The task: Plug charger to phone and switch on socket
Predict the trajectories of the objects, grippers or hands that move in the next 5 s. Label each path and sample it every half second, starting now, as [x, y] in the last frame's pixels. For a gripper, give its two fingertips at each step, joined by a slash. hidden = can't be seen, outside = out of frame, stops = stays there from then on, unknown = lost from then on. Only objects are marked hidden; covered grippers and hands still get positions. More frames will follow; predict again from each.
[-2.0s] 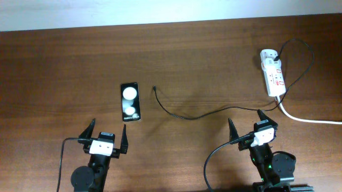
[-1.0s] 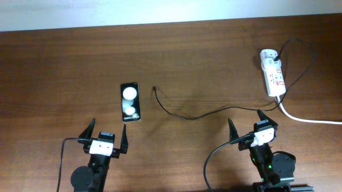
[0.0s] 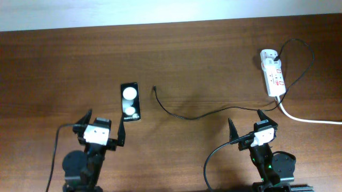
robot's left gripper: [91, 111]/[121, 117] [95, 92]/[123, 99] [108, 78]/[133, 85] [116, 75]/[140, 79] [118, 94]/[142, 95] [120, 101]/[143, 101] [117, 102]/[139, 99] [121, 104]/[142, 101] [122, 104]/[141, 101] [123, 103]/[140, 101] [122, 96]/[140, 93]

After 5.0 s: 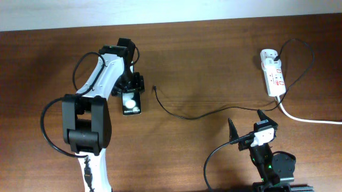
black smartphone: [130, 95] [133, 92] [136, 88] [142, 83] [147, 81] [149, 82] [151, 80] [153, 77] stops
robot's left gripper: [122, 96]/[140, 93] [123, 95]/[141, 92] [129, 91]/[145, 85] [140, 86]/[150, 74] [142, 88]/[151, 73] [143, 91]/[152, 75] [150, 86]/[155, 67] [152, 83]/[155, 64] stops

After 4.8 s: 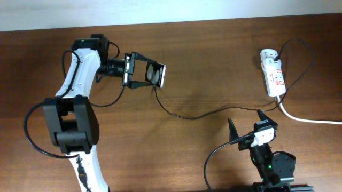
black smartphone: [155, 75] [155, 76] [155, 76] [155, 76] [155, 76] [155, 75] [152, 78] [153, 80] [157, 79] [160, 79] [162, 79]
robot's left gripper: [153, 82]/[156, 62] [152, 84]/[155, 64] [152, 84]/[155, 64] [152, 84]/[155, 64] [152, 84]/[155, 64] [152, 84]/[155, 64] [150, 86]/[154, 67] [147, 91]/[152, 73] [148, 88]/[155, 70] [156, 87]/[163, 69] [157, 87]/[164, 69]
robot's right gripper: [230, 119]/[257, 111] [230, 119]/[257, 111] [230, 120]/[256, 112] [232, 113]/[259, 105] [229, 98]/[255, 90] [229, 92]/[255, 86] [234, 84]/[252, 85] [207, 79]/[222, 81] [189, 78]/[204, 82] [178, 78]/[194, 82] [168, 79]/[180, 82]

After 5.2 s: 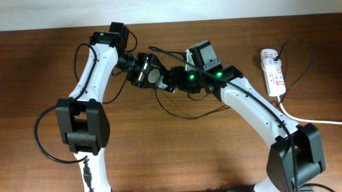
black smartphone: [162, 79] [162, 79] [162, 79] [165, 82] [175, 78] [192, 66] [210, 61] [196, 53] [187, 49] [183, 48] [178, 47]
robot's left gripper: [157, 87]/[164, 69] [157, 87]/[164, 69] [158, 87]/[164, 69] [162, 77]/[162, 77] [159, 82]/[166, 64] [163, 65]/[170, 50] [166, 60]/[174, 41] [170, 47]/[176, 32] [177, 44]/[181, 33] [179, 43]/[182, 35] [180, 42]/[182, 37]
robot's right gripper: [163, 81]/[174, 84] [160, 81]/[168, 83] [163, 81]/[167, 82] [165, 83]/[165, 83] [175, 79]/[175, 79] [196, 68]/[196, 69] [212, 65]/[213, 65] [195, 54]/[195, 54] [187, 52]/[187, 53] [181, 53]/[181, 53] [177, 53]/[177, 53]

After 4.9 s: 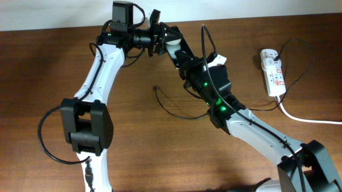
black smartphone: [178, 47] [178, 45] [174, 45] [156, 43] [126, 52] [131, 54] [132, 54] [132, 54] [121, 52] [113, 50] [113, 50]
robot's left gripper: [180, 43]/[182, 36] [180, 39]/[181, 38] [181, 39]/[181, 38] [162, 34]/[162, 34] [128, 46]/[128, 46] [132, 48]/[132, 47] [133, 48]/[133, 47] [133, 48]/[133, 47] [123, 45]/[123, 45] [117, 42]/[117, 42] [117, 42]/[117, 42]
robot's right gripper: [177, 53]/[177, 54] [177, 51]/[177, 52] [175, 49]/[175, 57] [175, 49]/[180, 67] [176, 80]/[195, 89] [179, 95]/[201, 98] [181, 99]/[203, 102] [181, 100]/[203, 103] [178, 101]/[200, 101] [173, 81]/[195, 78] [166, 80]/[185, 77]

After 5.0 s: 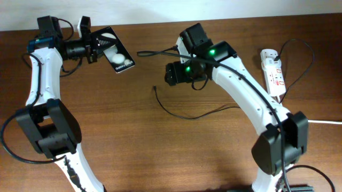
black smartphone: [113, 50] [112, 50] [106, 50] [103, 50] [103, 50] [103, 50] [103, 50] [103, 51] [119, 53] [126, 54] [131, 55]
black charger cable: [242, 108] [242, 108] [242, 108] [242, 108] [242, 108] [242, 108] [242, 108] [246, 107] [259, 107] [264, 113] [261, 111]
robot's left gripper: [117, 42]/[117, 42] [116, 42]/[116, 42] [105, 43]/[105, 42] [105, 43]/[105, 42] [105, 43]/[105, 42] [105, 43]/[105, 42] [105, 43]/[105, 42] [106, 43]/[106, 43] [122, 46]/[122, 46] [131, 47]/[131, 47] [135, 48]/[135, 48]
robot's right gripper: [166, 80]/[185, 77] [159, 84]/[174, 83] [154, 82]/[164, 84] [152, 88]/[160, 90] [151, 88]/[157, 90] [150, 88]/[155, 89] [153, 89]/[153, 89] [160, 80]/[160, 80] [193, 65]/[194, 65] [202, 90]/[202, 90] [193, 88]/[194, 88]

